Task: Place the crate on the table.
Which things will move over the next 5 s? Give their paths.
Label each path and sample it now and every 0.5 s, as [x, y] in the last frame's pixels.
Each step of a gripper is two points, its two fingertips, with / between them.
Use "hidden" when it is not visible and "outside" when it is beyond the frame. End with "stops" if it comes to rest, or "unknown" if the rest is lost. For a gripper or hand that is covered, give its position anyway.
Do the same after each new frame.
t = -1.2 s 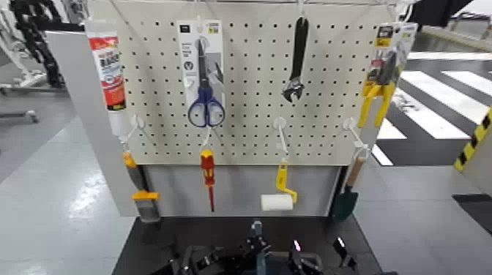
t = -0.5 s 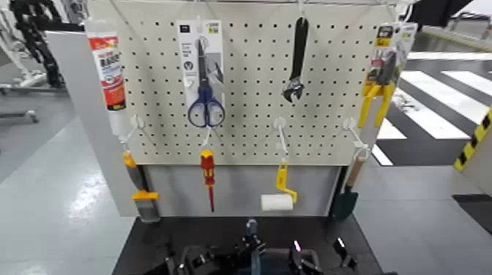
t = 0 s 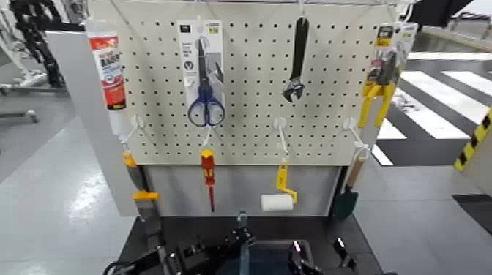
dark blue crate with handle: [244, 268] [238, 263] [235, 259] stops
robot's left gripper: [249, 237]/[249, 235] [243, 227]/[243, 224] [240, 216]/[240, 213] [243, 213]/[243, 210] [244, 214]/[243, 212] [242, 213]/[241, 207] [240, 223]/[237, 201] [235, 230]/[231, 205] [214, 238]/[211, 208] [183, 241]/[193, 220] [149, 232]/[180, 227]

